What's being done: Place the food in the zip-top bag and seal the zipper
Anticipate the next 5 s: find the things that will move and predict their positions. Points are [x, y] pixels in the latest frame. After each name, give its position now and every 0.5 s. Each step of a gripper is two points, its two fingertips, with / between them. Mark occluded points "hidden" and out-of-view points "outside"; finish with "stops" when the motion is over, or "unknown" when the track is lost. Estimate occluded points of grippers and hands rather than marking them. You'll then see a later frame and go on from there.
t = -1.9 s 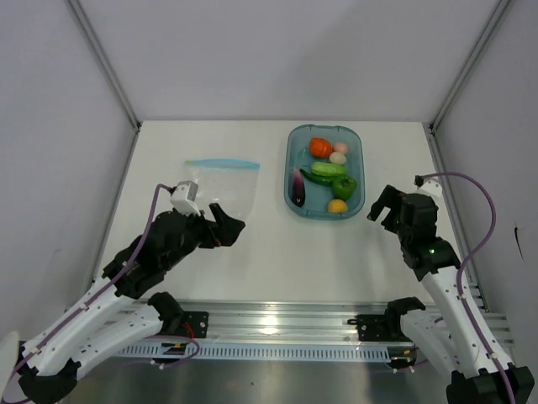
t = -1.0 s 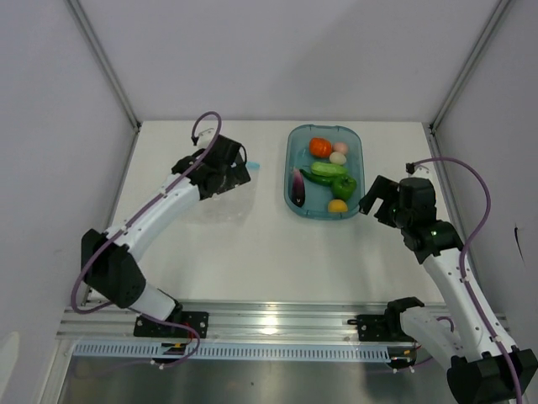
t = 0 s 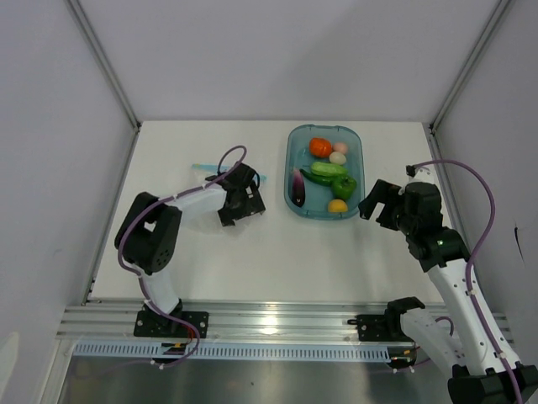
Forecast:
clear zip-top bag: [224, 199] [232, 217] [230, 225] [230, 226] [230, 226] [229, 227] [225, 231] [227, 228] [225, 230] [225, 235] [234, 234]
robot's left gripper: [235, 223]/[259, 213] [233, 245]/[256, 232] [203, 235]/[228, 220] [194, 227]/[219, 213] [194, 232]/[218, 220] [197, 235]/[221, 224] [196, 235]/[221, 224] [197, 216]/[222, 199] [215, 215]/[238, 198] [223, 215]/[244, 200] [237, 210]/[237, 210]
robot's right gripper: [361, 204]/[389, 213] [358, 205]/[385, 213] [333, 212]/[360, 214] [255, 216]/[279, 207] [249, 206]/[264, 201] [247, 212]/[259, 209] [253, 219]/[253, 219] [246, 211]/[246, 211] [241, 221]/[241, 221] stops

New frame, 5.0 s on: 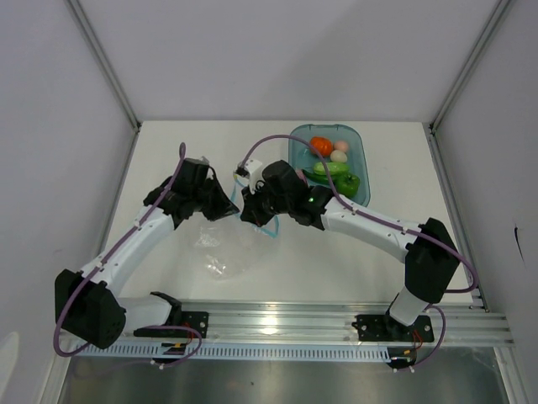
clear zip-top bag: [235, 233] [238, 235] [241, 233] [241, 236] [241, 237] [242, 237] [242, 238] [242, 236] [244, 232] [246, 226] [255, 222]
green bell pepper: [347, 185] [347, 185] [347, 185] [347, 186] [346, 187] [345, 186] [337, 184] [297, 184] [267, 206] [263, 232] [246, 243]
robot's right gripper: [242, 217]/[242, 217] [254, 209]/[281, 196] [322, 167]/[352, 169] [330, 173]/[356, 182] [333, 176]/[358, 186] [339, 178]/[361, 186] [336, 176]/[352, 182] [293, 173]/[310, 172] [262, 204]/[276, 200] [254, 206]/[279, 200] [283, 176]/[310, 176]

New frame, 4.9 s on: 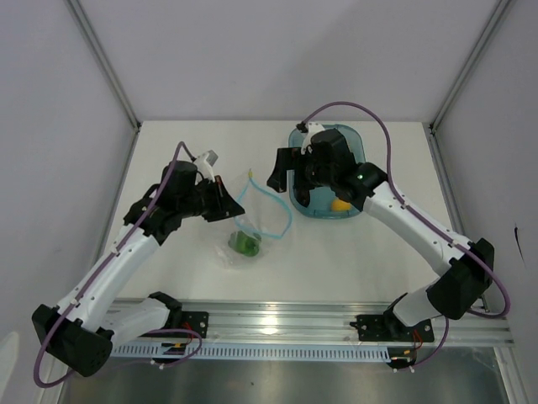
clear zip-top bag: [254, 223] [258, 220] [260, 218] [261, 219] [261, 220] [262, 221] [262, 222] [258, 225] [257, 227] [259, 229] [261, 231]
green bell pepper: [245, 243] [249, 243] [252, 243] [252, 244] [252, 245] [253, 247] [253, 248] [250, 250] [247, 251] [249, 252] [249, 256]
purple eggplant: [302, 188] [302, 188] [301, 188] [300, 188] [305, 185] [302, 184] [291, 202] [279, 223] [272, 222] [265, 224] [256, 235]
robot's left gripper: [244, 211]/[244, 211] [243, 206]/[243, 206] [244, 208]/[244, 208] [246, 210]/[246, 210] [246, 210]/[246, 210] [247, 211]/[247, 211] [248, 210]/[248, 210] [246, 214]/[246, 214] [245, 217]/[245, 217] [250, 221]/[250, 221] [254, 222]/[254, 222]
robot's right gripper: [269, 182]/[296, 178] [317, 167]/[343, 174] [303, 182]/[319, 186] [294, 193]/[308, 195] [299, 192]/[309, 193] [309, 172]/[321, 173] [288, 217]/[296, 214] [282, 234]/[290, 233] [271, 224]/[280, 225] [262, 224]/[272, 224] [261, 223]/[285, 220]

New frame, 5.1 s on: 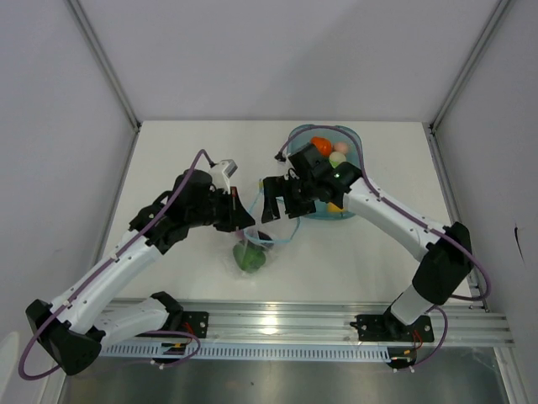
clear zip-top bag: [261, 231] [266, 230] [266, 230] [266, 230] [266, 229] [267, 229] [268, 230] [270, 231] [267, 237] stops
green bell pepper: [249, 257] [255, 257] [256, 257] [255, 256] [256, 255] [256, 255] [257, 256] [258, 257] [253, 262] [253, 267] [252, 267]
purple eggplant: [255, 237] [263, 238] [263, 238] [263, 236] [264, 236] [264, 236] [265, 237] [267, 239] [263, 242] [263, 247] [261, 246]
yellow lemon: [336, 206] [336, 206] [336, 206] [337, 207] [337, 208] [333, 202] [321, 187] [298, 211] [282, 236] [273, 258] [272, 256]
robot's left gripper: [254, 222]/[254, 222] [255, 222]/[255, 222] [254, 222]/[254, 222] [253, 221]/[253, 221] [254, 221]/[254, 221] [254, 220]/[254, 220] [257, 221]/[257, 221] [260, 222]/[260, 222] [258, 225]/[258, 225] [252, 238]/[252, 238] [245, 240]/[245, 240]
robot's right gripper: [263, 221]/[287, 216] [304, 173]/[332, 174] [318, 181]/[346, 186] [320, 195]/[346, 199] [324, 213]/[346, 217] [325, 203]/[342, 205] [300, 180]/[318, 178] [280, 215]/[296, 208] [266, 225]/[290, 216] [266, 220]/[294, 212] [326, 157]/[351, 171]

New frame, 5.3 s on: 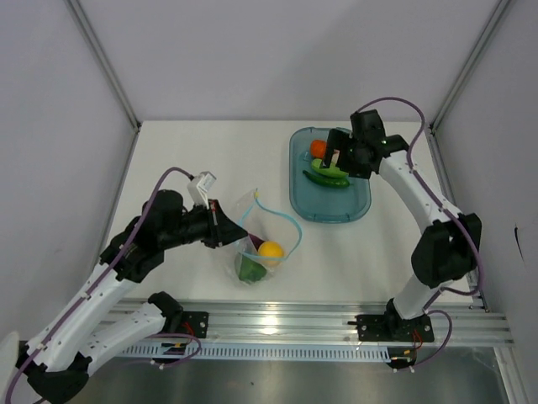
purple eggplant: [259, 245] [260, 240] [261, 245] [260, 245] [260, 245] [260, 245] [258, 246] [255, 246] [252, 247] [247, 248] [244, 248]
light green pepper: [329, 168] [329, 168] [329, 169] [329, 169] [329, 169] [329, 169] [327, 169] [326, 169] [312, 164] [299, 178] [293, 222]
dark green chili: [326, 181] [326, 181] [326, 185] [326, 191] [326, 194] [326, 194] [326, 194] [326, 194] [326, 194] [326, 194] hidden
robot's right gripper: [322, 166]/[349, 174] [325, 164]/[348, 163] [328, 179]/[349, 175] [321, 189]/[342, 186] [318, 186]/[340, 187] [321, 164]/[346, 164] [323, 172]/[344, 165] [321, 178]/[333, 174] [320, 179]/[332, 175] [283, 191]/[295, 186] [294, 241]/[304, 236]

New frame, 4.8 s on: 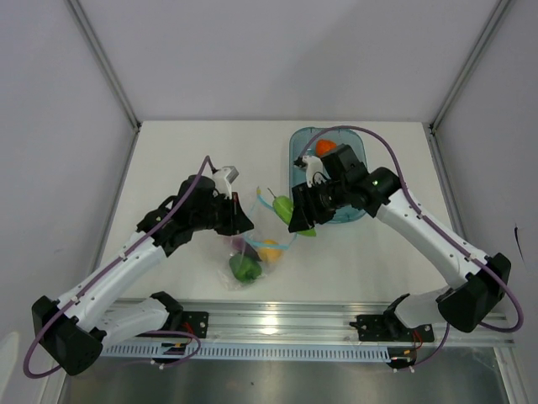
clear zip-top bag: [256, 242] [254, 242] [257, 244] [260, 246] [263, 248] [267, 244] [270, 236] [262, 239] stops
green bell pepper: [245, 268] [245, 268] [245, 268] [245, 268] [249, 269] [250, 267] [254, 259] [248, 267] [249, 267] [250, 263] [249, 262]
purple eggplant: [245, 248] [244, 248] [245, 249] [246, 250] [248, 251] hidden [259, 240] hidden [258, 242] [260, 237] [259, 238]
light green pepper: [293, 215] [291, 237] [283, 231] [276, 225] [275, 238] [276, 240] [271, 233] [251, 243] [244, 250] stops
dark green chili: hidden hidden hidden hidden hidden [326, 194] [326, 194] [325, 190] [321, 172] hidden hidden
robot's right gripper: [290, 229]/[300, 224] [289, 250]/[299, 246] [277, 243]/[288, 239] [271, 236]/[282, 232] [265, 241]/[288, 233] [283, 217]/[309, 208] [319, 179]/[348, 179] [327, 183]/[352, 176] [327, 196]/[348, 184] [325, 191]/[345, 178] [321, 179]/[339, 170]

